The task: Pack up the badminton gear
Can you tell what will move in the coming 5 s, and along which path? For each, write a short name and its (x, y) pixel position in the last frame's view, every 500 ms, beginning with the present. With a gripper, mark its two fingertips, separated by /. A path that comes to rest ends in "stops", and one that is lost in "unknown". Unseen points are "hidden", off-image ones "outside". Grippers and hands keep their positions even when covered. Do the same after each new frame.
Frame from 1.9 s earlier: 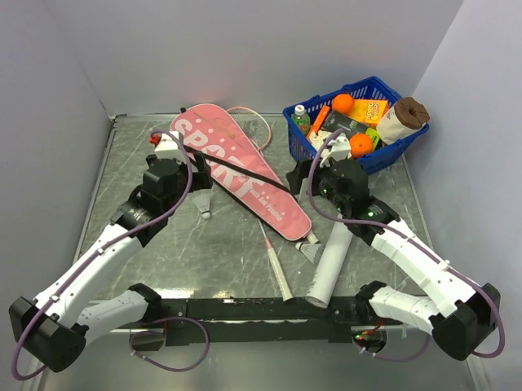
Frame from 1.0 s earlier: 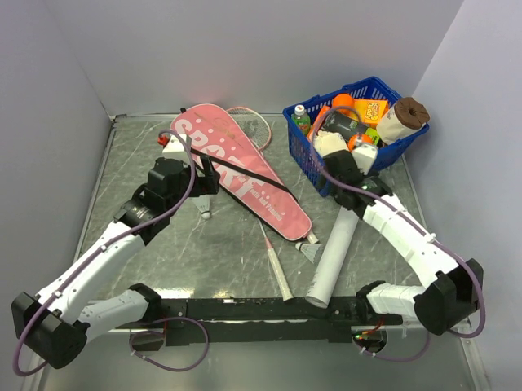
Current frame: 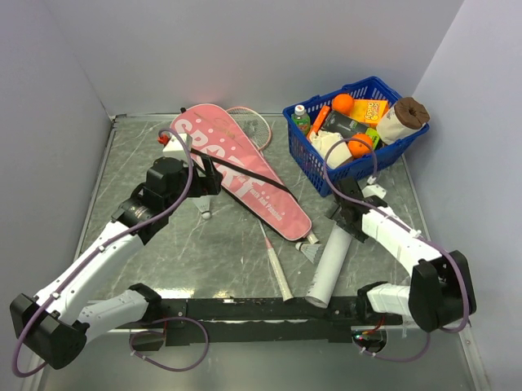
white shuttlecock tube: (334, 251) (336, 252) (334, 253) (311, 242) (265, 225) (233, 228) (223, 228) (215, 226) (208, 218) stops
robot's left gripper: (194, 176)/(221, 175) (194, 176)/(222, 176) (196, 177)/(224, 177) (193, 171)/(222, 173) (175, 175)/(206, 175) (173, 179)/(204, 180) (177, 187)/(207, 188) (181, 190)/(210, 191) (183, 189)/(212, 190) (198, 183)/(225, 191) (213, 172)/(236, 184)
robot's right gripper: (336, 218)/(358, 234) (337, 227)/(354, 239) (344, 224)/(362, 238) (317, 207)/(337, 217) (262, 188)/(283, 195) (230, 201)/(249, 208) (220, 198)/(238, 205) (221, 198)/(243, 207) (239, 208)/(261, 217) (262, 201)/(287, 207) (278, 215)/(302, 216)

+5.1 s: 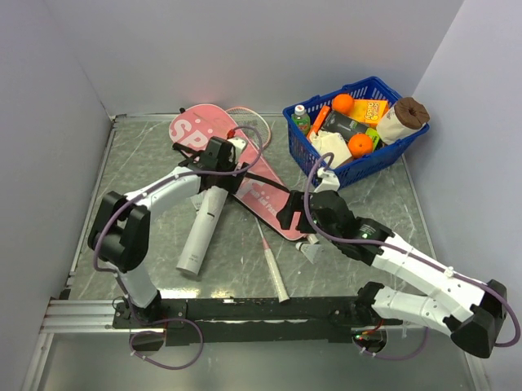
white shuttlecock tube: (206, 216) (206, 216) (206, 216) (207, 215) (220, 226) (223, 263) (221, 271) (220, 272) (220, 272) (222, 276) (224, 279)
robot's left gripper: (212, 172)/(235, 185) (213, 175)/(234, 188) (214, 184)/(234, 196) (218, 183)/(234, 194) (245, 184)/(258, 202) (255, 242)/(261, 265) (252, 248)/(258, 271) (253, 248)/(259, 272) (253, 249)/(259, 273) (256, 252)/(262, 276) (261, 251)/(268, 275)
robot's right gripper: (278, 215)/(302, 216) (279, 216)/(303, 217) (280, 220)/(304, 221) (282, 220)/(304, 221) (295, 228)/(316, 222) (307, 244)/(321, 232) (289, 252)/(296, 242) (275, 249)/(280, 241) (272, 248)/(274, 246) (277, 249)/(277, 249) (287, 245)/(287, 245)

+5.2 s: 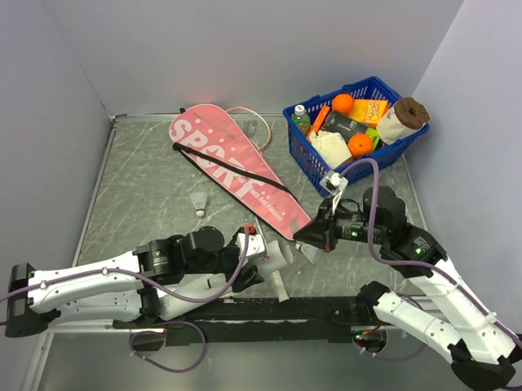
white shuttlecock tube: (224, 279) (223, 279) (223, 281) (222, 280) (212, 267) (198, 251) (185, 246) (179, 246) (179, 246) (179, 246) (183, 246)
clear tube lid: (297, 233) hidden (352, 239) (352, 239) (352, 239) (352, 239) hidden (352, 239) (352, 239) (352, 239) hidden
white shuttlecock: (199, 203) (199, 203) (199, 203) (199, 203) (199, 203) (199, 203) hidden (199, 203) (199, 203) (203, 207) (212, 208)
robot's left gripper: (258, 256)/(264, 280) (254, 255)/(260, 279) (253, 255)/(258, 280) (251, 254)/(257, 279) (241, 242)/(251, 265) (207, 212)/(227, 227) (178, 206)/(203, 212) (173, 206)/(198, 210) stops
robot's right gripper: (294, 234)/(294, 234) (328, 209)/(328, 209) (354, 233)/(354, 233) (346, 221)/(358, 229) (302, 189)/(318, 192) (237, 173)/(249, 171) (203, 182)/(211, 179) (190, 181)/(197, 178) (188, 195)/(194, 192) (194, 204)/(200, 201) (203, 210)/(203, 210)

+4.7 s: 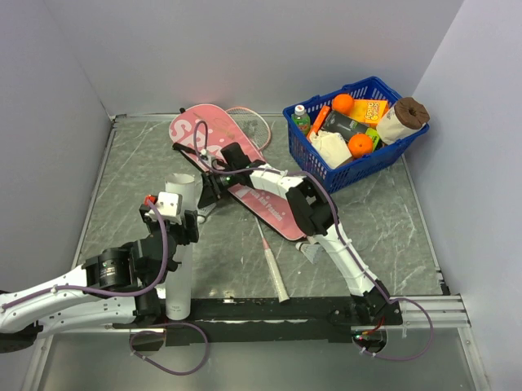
white shuttlecock tube: (179, 246) (187, 247) (204, 249) (219, 252) (224, 256) (223, 258) (222, 260) (222, 263) (218, 266) (220, 264) (224, 262)
white shuttlecock: (206, 209) (216, 207) (256, 192) (294, 187) (311, 209) (304, 220) (299, 227) hidden hidden hidden hidden
robot's left gripper: (171, 207)/(197, 210) (184, 206)/(208, 213) (221, 210)/(240, 226) (249, 219)/(260, 241) (259, 228)/(267, 251) (260, 233)/(267, 256) (261, 234)/(268, 258) (259, 235)/(266, 259) (246, 245)/(252, 268) (258, 236)/(265, 260) (258, 235)/(265, 258)
robot's right gripper: (198, 208)/(201, 206) (205, 209)/(205, 209) (233, 190)/(233, 190) (296, 183)/(296, 183) (308, 206)/(308, 206) (299, 217)/(299, 217) (290, 226)/(290, 226) (271, 236)/(271, 236) (255, 248)/(259, 245) (279, 231)/(289, 224) (309, 236)/(323, 238)

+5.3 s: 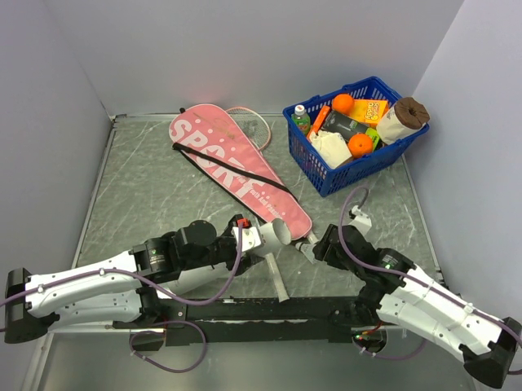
white shuttlecock: (309, 251) (309, 251) (310, 249) (316, 237) (313, 225) (302, 219) hidden hidden hidden hidden hidden
robot's left gripper: (257, 234)/(264, 257) (257, 234)/(264, 258) (257, 234)/(265, 258) (257, 234)/(265, 258) (255, 235)/(262, 259) (250, 237)/(257, 259) (251, 237)/(257, 260) (252, 238)/(258, 261) (251, 241)/(257, 264) (250, 242)/(256, 265) (252, 237)/(260, 259)
robot's right gripper: (314, 249)/(329, 254) (312, 248)/(322, 255) (313, 247)/(313, 247) (320, 231)/(320, 231) (314, 226)/(314, 226) (303, 221)/(303, 221) (294, 231)/(294, 231) (282, 242)/(282, 242) (261, 248)/(261, 248) (264, 244)/(267, 239) (298, 203)/(310, 201)

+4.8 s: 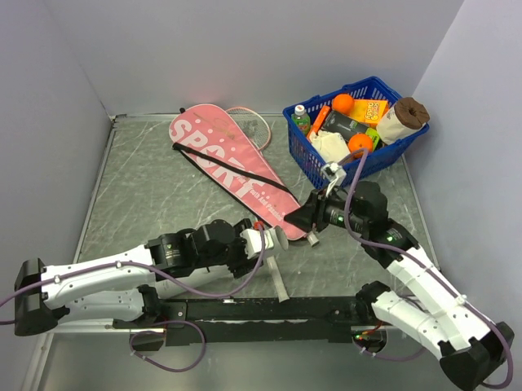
clear tube lid: (352, 239) (352, 239) (352, 239) (352, 239) (352, 239) (339, 235) (321, 229) (302, 224) (289, 230) (281, 237) (278, 239)
robot's left gripper: (253, 240)/(260, 262) (251, 234)/(260, 256) (249, 231)/(259, 253) (248, 229)/(258, 252) (248, 229)/(258, 252) (248, 230)/(258, 252) (250, 231)/(259, 253) (252, 235)/(261, 258) (254, 241)/(261, 265) stops
robot's right gripper: (284, 217)/(292, 213) (323, 204)/(336, 208) (344, 224)/(355, 231) (344, 235)/(355, 241) (346, 237)/(350, 240) (346, 237)/(346, 237) (327, 217)/(327, 217) (299, 217)/(299, 217) (288, 232)/(288, 232) (280, 239)/(280, 239) (278, 241)/(278, 241)

